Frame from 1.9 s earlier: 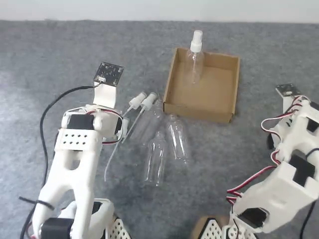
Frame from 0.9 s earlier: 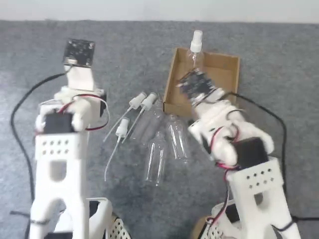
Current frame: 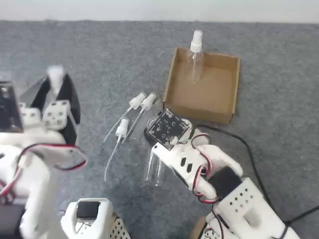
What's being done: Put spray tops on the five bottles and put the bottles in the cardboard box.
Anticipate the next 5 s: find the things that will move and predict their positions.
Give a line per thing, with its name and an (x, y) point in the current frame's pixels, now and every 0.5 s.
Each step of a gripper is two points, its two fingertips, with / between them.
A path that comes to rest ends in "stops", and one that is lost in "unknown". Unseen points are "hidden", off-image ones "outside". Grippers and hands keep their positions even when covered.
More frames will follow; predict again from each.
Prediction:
white spray top with tube: (60, 91) (89, 62) (115, 73) (125, 81) (132, 92) (137, 105) (141, 116) (145, 116) (149, 116) (152, 116) (152, 116)
clear plastic bottle: (163, 137) (151, 149) (154, 144) (154, 144) (155, 144) (155, 143) (156, 142) (155, 139) (154, 137) stops
left gripper: (49, 76)/(65, 73) (73, 45)/(87, 40) (103, 55)/(116, 50) (114, 64)/(126, 60) (122, 77)/(134, 74) (127, 93)/(139, 91) (132, 105)/(144, 105) (136, 107)/(149, 108) (140, 109)/(154, 111) (136, 109)/(161, 111) (122, 100)/(155, 103)
right gripper: (146, 130)/(159, 115) (132, 143)/(145, 126) (136, 134)/(150, 121) (136, 134)/(150, 121) (138, 134)/(150, 120) (140, 134)/(151, 120) (141, 133)/(152, 119) (142, 126)/(154, 114) (143, 119)/(157, 109) (145, 116)/(159, 106) (147, 117)/(159, 106)

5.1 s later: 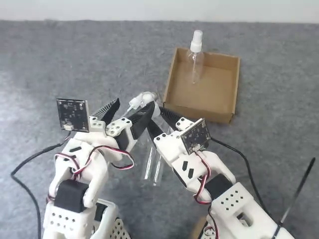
white spray top with tube: (153, 116) (166, 111) (195, 87) (234, 63) (234, 37) (227, 44) (226, 44) (225, 47) stops
clear plastic bottle: (155, 135) (163, 128) (191, 106) (229, 83) (230, 56) (225, 63) stops
left gripper: (119, 98)/(154, 101) (90, 104)/(128, 104) (86, 97)/(121, 93) (86, 96)/(120, 90) (86, 96)/(121, 90) (93, 97)/(127, 93) stops
right gripper: (147, 117)/(159, 106) (159, 104)/(174, 101) (190, 82)/(207, 79) (226, 57)/(244, 54) (228, 30)/(244, 29) (222, 38)/(237, 38) (222, 38)/(236, 38) (220, 41)/(234, 41) (220, 41)/(235, 41) (221, 40)/(235, 40) (223, 38)/(244, 36)

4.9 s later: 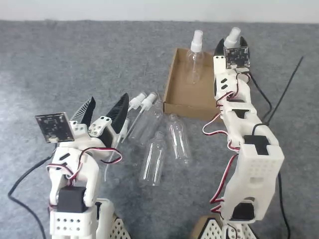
right gripper: (223, 38)/(242, 36) (223, 38)/(252, 37) (223, 38)/(259, 38) (223, 38)/(259, 38) (223, 38)/(260, 38) (223, 38)/(264, 39) (223, 38)/(266, 43) (224, 38)/(266, 45) (224, 37)/(266, 44) (225, 36)/(267, 43) (225, 35)/(268, 41)

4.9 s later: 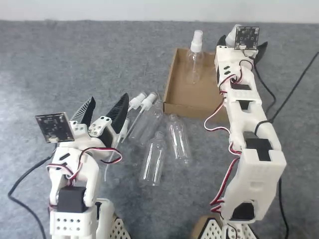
white spray top with tube: (229, 44) (229, 45) (228, 46) (229, 43) (228, 44) (229, 42) (229, 41) (232, 37) (234, 33) (233, 33) (228, 37)
right gripper: (225, 35)/(268, 41) (224, 36)/(267, 41) (223, 37)/(267, 40) (225, 34)/(270, 36) (225, 34)/(275, 39) (225, 34)/(277, 38) (226, 33)/(277, 40) (229, 28)/(283, 41) (231, 22)/(290, 43) (231, 21)/(292, 44) (225, 27)/(288, 46)

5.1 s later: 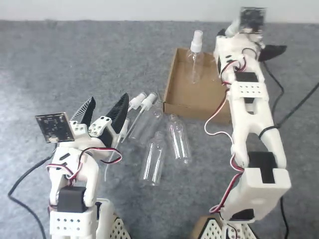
white spray top with tube: (227, 38) (227, 37) (228, 39) (230, 41) (233, 35) (240, 20) (252, 70) (260, 81) (263, 77) (266, 75) (267, 75)
clear plastic bottle: (218, 61) (218, 61) (218, 62) (219, 62) (220, 62) (220, 61) (224, 63) (229, 67) stops
right gripper: (224, 29)/(287, 46) (226, 25)/(266, 29) (227, 28)/(270, 32) (229, 31)/(278, 37) (234, 23)/(278, 29) (242, 3)/(268, 6) (286, 10)/(304, 11) (307, 79)/(317, 83) (271, 77)/(289, 78) (249, 69)/(269, 72) (240, 66)/(259, 70)

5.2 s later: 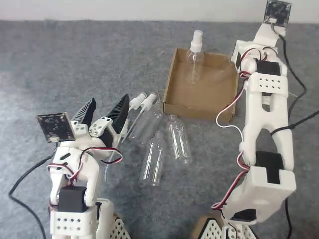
left gripper: (93, 97)/(127, 93) (93, 97)/(127, 93) (93, 97)/(127, 93) (93, 97)/(127, 93) (93, 97)/(127, 93) (93, 97)/(127, 93) (93, 97)/(127, 93) (93, 98)/(126, 94) (86, 103)/(119, 98) (69, 117)/(100, 108) (71, 119)/(101, 111)
right gripper: (238, 66)/(257, 70) (235, 68)/(253, 73) (235, 68)/(253, 72) (234, 70)/(251, 74) (233, 69)/(250, 73) (230, 67)/(247, 71) (229, 64)/(247, 66) (253, 68)/(271, 69) (275, 85)/(291, 82) (272, 88)/(286, 85) (262, 84)/(278, 82)

